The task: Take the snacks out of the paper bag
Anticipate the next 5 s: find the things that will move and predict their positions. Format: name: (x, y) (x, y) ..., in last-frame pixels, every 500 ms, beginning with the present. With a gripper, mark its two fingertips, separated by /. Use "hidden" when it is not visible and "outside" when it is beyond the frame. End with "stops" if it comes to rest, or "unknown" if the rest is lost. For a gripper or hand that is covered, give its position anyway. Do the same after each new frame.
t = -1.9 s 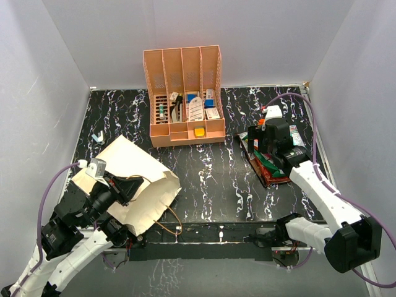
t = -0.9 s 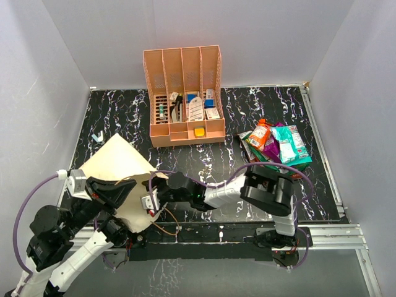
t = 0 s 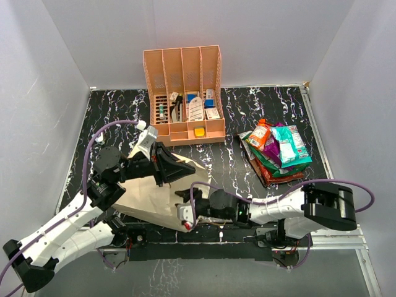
paper bag: (160, 189) (153, 194) (153, 195) (138, 190) (137, 188) (156, 188) (164, 196) (160, 199) (153, 194) (143, 190) (132, 182)
light green snack packet: hidden (145, 209) hidden hidden hidden hidden (157, 207) (152, 210) hidden hidden hidden
robot's left gripper: (194, 169)/(195, 170) (157, 196)/(157, 196) (158, 196)/(159, 196) (160, 194)/(160, 194) (161, 194)/(161, 194) (183, 180)/(183, 181) (200, 175)/(200, 176) (162, 202)/(162, 203) (165, 201)/(166, 202) (167, 201)/(167, 202) (175, 196)/(175, 197)
robot's right gripper: (174, 203)/(175, 192) (155, 217)/(153, 206) (150, 209)/(146, 196) (135, 207)/(131, 195) (136, 180)/(135, 179) (172, 185)/(172, 183) (177, 204)/(176, 201) (155, 214)/(153, 205) (155, 199)/(153, 187) (152, 194)/(150, 180) (125, 181)/(123, 168)

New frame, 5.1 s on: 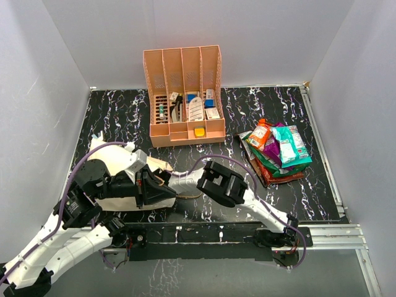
paper bag: (129, 177) (144, 177) (148, 184) (148, 183) (143, 181) (137, 179) stops
yellow snack packet: hidden hidden (159, 200) (178, 184) (205, 162) (233, 135) (244, 116) hidden hidden hidden hidden
robot's left gripper: (176, 194)/(176, 194) (158, 177)/(159, 178) (156, 168)/(156, 169) (154, 168)/(154, 169) (149, 167)/(149, 167) (145, 171)/(146, 171) (142, 172)/(143, 172) (141, 172)/(142, 172) (141, 172)/(141, 173) (141, 172)/(142, 172) (146, 165)/(147, 165)
robot's right gripper: (120, 170)/(120, 166) (147, 173)/(147, 171) (160, 189)/(160, 188) (185, 191)/(185, 189) (210, 163)/(212, 162) (248, 140)/(250, 140) (249, 133)/(251, 134) (257, 137)/(258, 138) (258, 135)/(259, 138) (257, 128)/(262, 142) (234, 144)/(251, 150)

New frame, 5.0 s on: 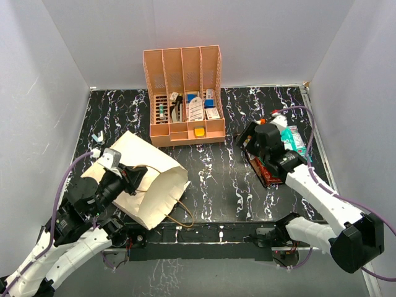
paper bag: (137, 179) (142, 177) (156, 185) (158, 187) (152, 193) (150, 191) (149, 191) (147, 189) (144, 187) stops
light green snack packet: hidden (137, 192) (153, 197) (153, 196) (147, 197) hidden hidden hidden hidden hidden hidden
robot's left gripper: (146, 167)/(146, 168) (149, 155)/(149, 155) (162, 141)/(162, 141) (159, 154)/(159, 154) (143, 176)/(143, 176) (151, 174)/(151, 174) (152, 175)/(152, 176) (156, 177)/(156, 177) (162, 175)/(162, 175) (162, 177)/(163, 178) (152, 181)/(153, 182)
robot's right gripper: (238, 137)/(255, 145) (224, 152)/(241, 150) (198, 175)/(211, 170) (196, 178)/(210, 175) (189, 205)/(193, 185) (176, 225)/(170, 207) (149, 209)/(144, 199) (140, 205)/(139, 187) (132, 203)/(140, 182) (131, 192)/(141, 175) (138, 183)/(139, 181)

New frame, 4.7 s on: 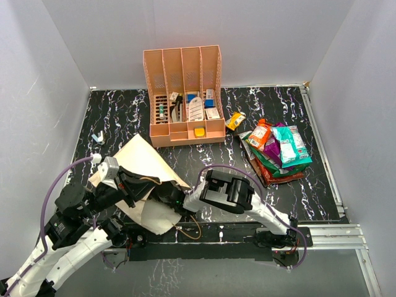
paper bag: (140, 184) (143, 185) (146, 186) (148, 182) (165, 173) (179, 163) (167, 163) (164, 164) stops
light green snack packet: hidden hidden (154, 196) (177, 175) (201, 146) (229, 122) (235, 119) hidden hidden hidden (236, 127)
robot's left gripper: (159, 179)/(160, 180) (151, 181)/(151, 181) (148, 175)/(148, 175) (146, 160)/(147, 161) (145, 122)/(146, 122) (141, 128)/(141, 127) (115, 142)/(116, 142) (100, 148)/(123, 140) (79, 143)/(104, 138) (81, 142)/(107, 140) (90, 126)/(119, 129)
robot's right gripper: (133, 188)/(141, 176) (141, 183)/(141, 182) (152, 200)/(153, 198) (172, 189)/(173, 187) (207, 141)/(209, 140) (228, 128)/(230, 127) (233, 113)/(235, 112) (238, 105)/(240, 105) (233, 118)/(234, 118) (227, 122)/(239, 122) (228, 118)/(252, 117)

